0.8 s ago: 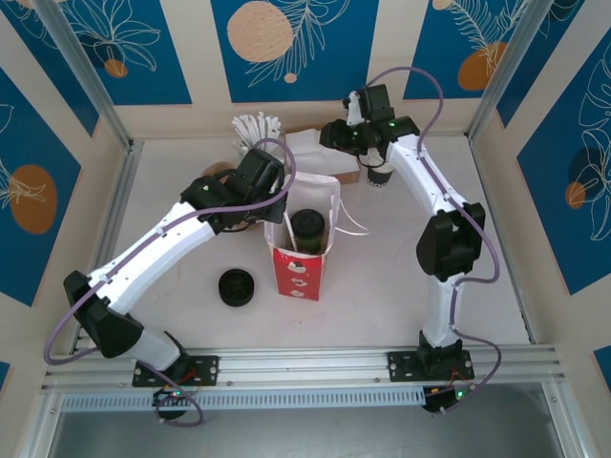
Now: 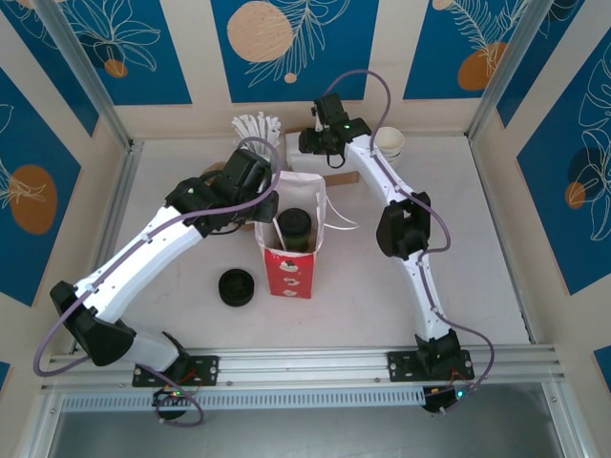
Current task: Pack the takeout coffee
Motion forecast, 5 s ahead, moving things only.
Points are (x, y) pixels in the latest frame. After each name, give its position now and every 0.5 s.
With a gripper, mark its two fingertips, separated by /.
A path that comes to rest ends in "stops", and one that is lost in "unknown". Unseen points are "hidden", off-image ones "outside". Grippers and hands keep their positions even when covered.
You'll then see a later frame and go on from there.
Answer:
white paper napkin: (320, 152) (320, 152) (319, 151) (318, 151) (317, 146) (313, 123) (309, 101) (301, 128) (289, 190) (286, 204) (280, 212)
robot's left gripper: (257, 200)/(270, 201) (242, 191)/(266, 195) (229, 185)/(259, 190) (222, 185)/(254, 190) (222, 187)/(255, 193) (221, 188)/(254, 193) (212, 200)/(247, 205) (205, 204)/(240, 208) (198, 204)/(234, 207) stops
robot's right gripper: (306, 144)/(321, 144) (307, 157)/(326, 156) (312, 159)/(334, 156) (316, 157)/(331, 155) (320, 153)/(325, 152) (321, 134)/(321, 134) (320, 84)/(320, 84) (309, 117)/(309, 118) (297, 173)/(297, 173) (303, 200)/(303, 200) (287, 210)/(293, 212)

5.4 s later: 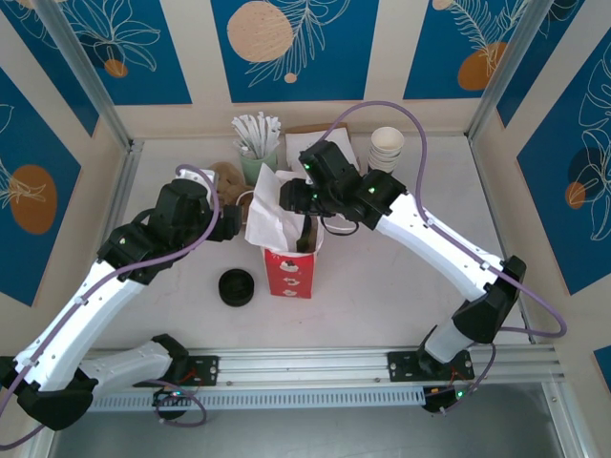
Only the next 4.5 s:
white paper napkin: (273, 215) (273, 215) (282, 219) (290, 223) stops
robot's left gripper: (197, 205)/(233, 209) (198, 206)/(234, 210) (180, 204)/(217, 207) (177, 203)/(214, 206) (179, 203)/(216, 206) (171, 202)/(211, 200) (164, 220)/(201, 215) (157, 230)/(191, 223) (171, 226)/(204, 223) (180, 218)/(212, 219)
robot's right gripper: (285, 198)/(298, 199) (264, 199)/(277, 200) (249, 195)/(272, 196) (272, 203)/(281, 203) (278, 198)/(290, 197) (354, 178)/(374, 181) (395, 213)/(430, 219) (389, 218)/(422, 219) (385, 216)/(415, 215) (384, 214)/(414, 213)

